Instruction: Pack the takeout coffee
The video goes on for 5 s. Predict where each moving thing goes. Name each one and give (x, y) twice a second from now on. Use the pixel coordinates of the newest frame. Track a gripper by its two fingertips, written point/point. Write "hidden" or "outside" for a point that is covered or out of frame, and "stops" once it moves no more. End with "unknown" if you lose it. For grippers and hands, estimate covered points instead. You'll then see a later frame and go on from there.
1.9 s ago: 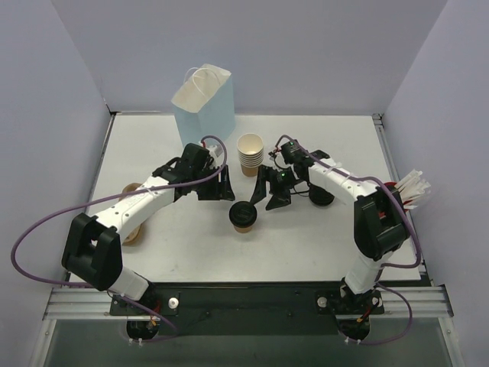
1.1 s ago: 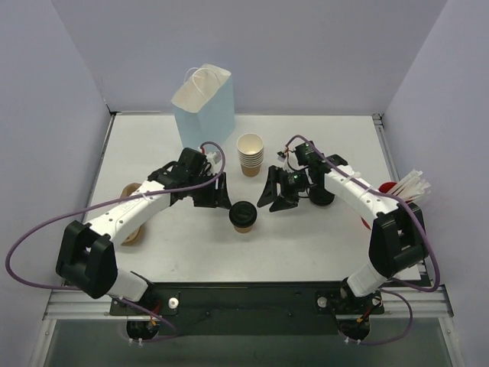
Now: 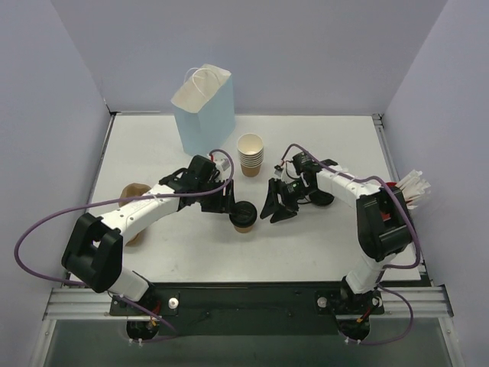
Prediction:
brown coffee cup with black lid: (243, 216) (244, 216) (244, 216) (246, 216) (247, 216) (247, 216) (247, 217) (272, 218) (306, 219) (322, 222) (330, 225)
robot's left gripper: (222, 212)/(238, 212) (223, 212)/(238, 212) (223, 214)/(238, 213) (224, 187)/(241, 185) (191, 191)/(214, 189) (171, 213)/(195, 214) (167, 211)/(192, 212) (166, 211)/(191, 212) (167, 211)/(192, 211) (167, 208)/(192, 207) (166, 200)/(191, 196)
robot's right gripper: (261, 218)/(269, 221) (257, 215)/(262, 217) (257, 217)/(260, 218) (256, 187)/(261, 189) (243, 203)/(264, 200) (235, 207)/(257, 200) (236, 214)/(254, 207) (264, 210)/(283, 208) (298, 211)/(317, 216) (318, 209)/(340, 219) (326, 211)/(351, 219)

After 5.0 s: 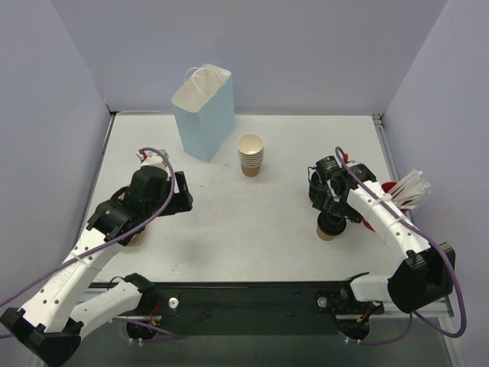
light blue paper bag: (204, 114) (204, 114) (204, 114) (205, 114) (203, 130) (203, 161) (215, 180) (228, 193) (230, 202) stops
robot's left gripper: (166, 202)/(191, 198) (163, 155)/(184, 141) (168, 124)/(182, 107) (176, 116)/(184, 105) (176, 117)/(176, 117) (164, 151)/(164, 151) (184, 173)/(184, 173) (196, 181)/(196, 181) (183, 171)/(196, 166) (189, 166)/(202, 161) (210, 172)/(221, 168)
robot's right gripper: (326, 212)/(351, 220) (308, 204)/(335, 206) (313, 210)/(340, 210) (316, 213)/(342, 212) (315, 202)/(342, 202) (313, 194)/(340, 193) (282, 185)/(306, 185) (273, 173)/(296, 173) (265, 171)/(284, 171) (267, 188)/(284, 178) (253, 188)/(265, 169)

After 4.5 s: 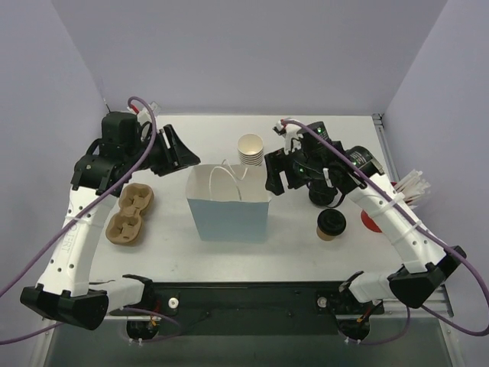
light blue paper bag: (229, 202) (229, 202) (231, 202) (232, 204) (233, 206) (236, 198) (240, 193) (241, 195) (238, 194) stops
robot's left gripper: (187, 165)/(200, 159) (209, 172)/(221, 168) (220, 178)/(220, 178) (219, 184)/(219, 184) (220, 189)/(220, 189) (221, 188)/(221, 188) (227, 188)/(231, 190) (233, 192)/(238, 195) (218, 176)/(231, 180) (173, 164)/(194, 160) (118, 202)/(131, 184)
robot's right gripper: (267, 187)/(285, 177) (254, 189)/(267, 170) (237, 188)/(245, 172) (241, 155)/(243, 151) (245, 152)/(249, 148) (236, 153)/(245, 145) (239, 147)/(247, 142) (237, 145)/(248, 139) (234, 149)/(252, 138) (251, 158)/(270, 146) (290, 191)/(308, 182)

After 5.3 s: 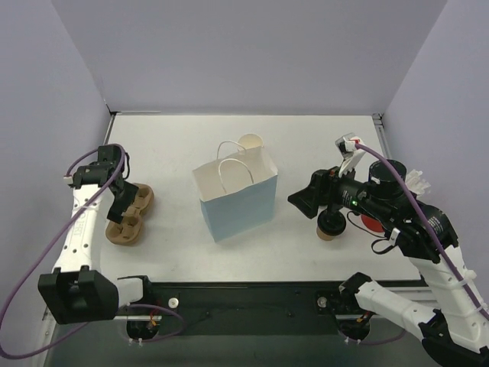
brown cardboard cup carrier: (130, 214) (130, 214) (130, 214) (130, 214) (130, 214) (130, 214) (129, 211) (128, 206) (128, 176) (148, 149) (174, 154)
robot's left gripper: (120, 221)/(131, 202) (124, 218)/(133, 201) (124, 218)/(132, 202) (124, 217)/(131, 201) (127, 220)/(134, 204) (127, 220)/(134, 206) (127, 220)/(131, 209) (123, 215)/(128, 205) (118, 186)/(125, 175) (141, 157)/(151, 145) (162, 154)/(173, 143)
robot's right gripper: (290, 197)/(309, 187) (279, 196)/(298, 186) (275, 194)/(294, 184) (272, 194)/(292, 185) (272, 193)/(291, 185) (271, 193)/(291, 184) (270, 192)/(289, 184) (269, 191)/(289, 183) (272, 182)/(293, 176) (252, 169)/(271, 159) (237, 171)/(248, 157)

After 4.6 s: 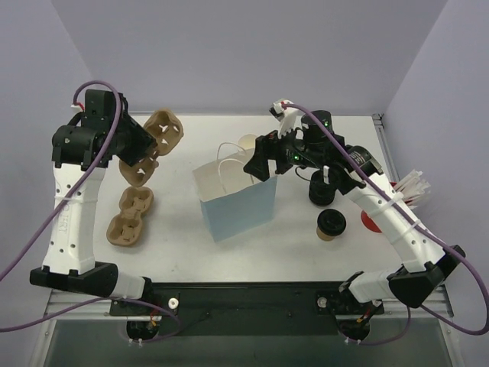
light blue paper bag: (237, 193) (236, 193) (242, 200) (245, 205) stops
brown cardboard cup carrier: (151, 148) (183, 157) (215, 150) (230, 159) (230, 165) (231, 169) (234, 172) (236, 175) stops
robot's left gripper: (144, 155)/(154, 143) (172, 163)/(182, 152) (206, 157)/(216, 146) (220, 168)/(230, 157) (224, 173)/(232, 162) (222, 176)/(231, 165) (226, 179)/(236, 169) (228, 181)/(238, 173) stops
robot's right gripper: (245, 168)/(263, 156) (238, 173)/(244, 165) (245, 177)/(245, 177) (251, 186)/(251, 186) (254, 187)/(254, 187) (257, 196)/(257, 196) (256, 207)/(257, 199) (270, 184)/(276, 172) (269, 183)/(276, 171) (258, 192)/(264, 177) (254, 193)/(259, 178)

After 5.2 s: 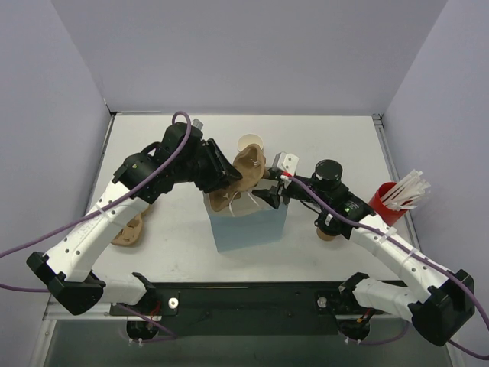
light blue paper bag: (247, 207) (243, 205) (241, 203) (236, 200) (232, 198) (229, 196) (230, 198) stops
brown cardboard cup carrier: (238, 177) (236, 179) (233, 177) (230, 177) (228, 178) (227, 178) (229, 179) (231, 180) (232, 181) stops
robot's left gripper: (229, 183)/(240, 175) (227, 184)/(238, 177) (223, 180)/(235, 173) (221, 179)/(235, 174) (218, 179)/(233, 176) (216, 177)/(230, 175) (219, 179)/(234, 177) (224, 179)/(239, 179) (223, 180)/(238, 180) (222, 179)/(236, 179) (222, 185)/(236, 186)
robot's right gripper: (252, 190)/(257, 177) (261, 162)/(261, 161) (261, 155)/(261, 154) (261, 160)/(261, 159) (262, 150)/(262, 150) (262, 151)/(262, 151) (262, 151)/(262, 151) (261, 153)/(261, 153) (266, 153)/(266, 153) stops

